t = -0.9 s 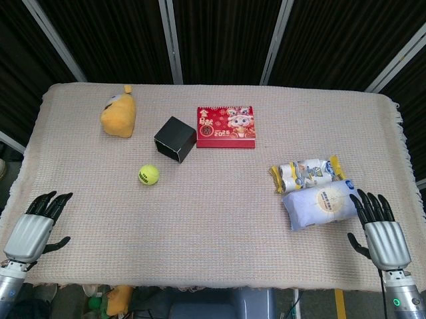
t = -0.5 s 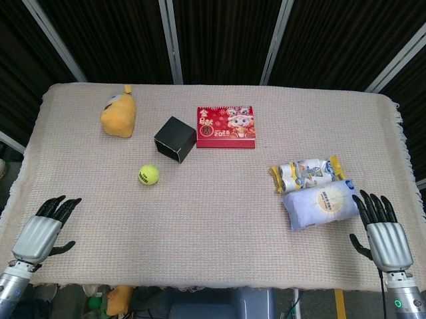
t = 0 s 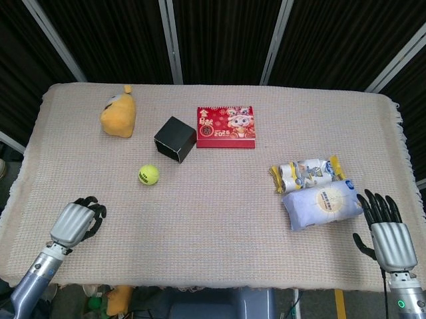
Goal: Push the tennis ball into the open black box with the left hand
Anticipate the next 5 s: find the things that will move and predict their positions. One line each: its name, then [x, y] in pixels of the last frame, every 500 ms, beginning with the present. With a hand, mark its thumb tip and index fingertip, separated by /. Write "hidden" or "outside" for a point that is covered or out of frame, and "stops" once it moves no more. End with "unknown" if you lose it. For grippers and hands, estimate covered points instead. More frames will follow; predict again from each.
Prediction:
yellow tennis ball: [148, 175] [148, 175] [148, 175] [148, 175] [150, 173] [152, 171] [153, 165] [156, 159] [165, 158] hidden hidden
left robot hand: [100, 217]/[104, 215] [130, 212]/[132, 210] [136, 206]/[140, 202] [142, 202]/[147, 195] [148, 198]/[153, 189] [150, 194]/[156, 184] [150, 188]/[155, 178] [152, 183]/[157, 173] [157, 183]/[163, 171] [158, 180]/[167, 162] [156, 181]/[166, 156]
right robot hand: [354, 234]/[357, 195] [353, 234]/[356, 195] [354, 233]/[357, 193] [355, 233]/[359, 193] [356, 234]/[360, 194] [358, 235]/[363, 194] [359, 236]/[363, 196] stops

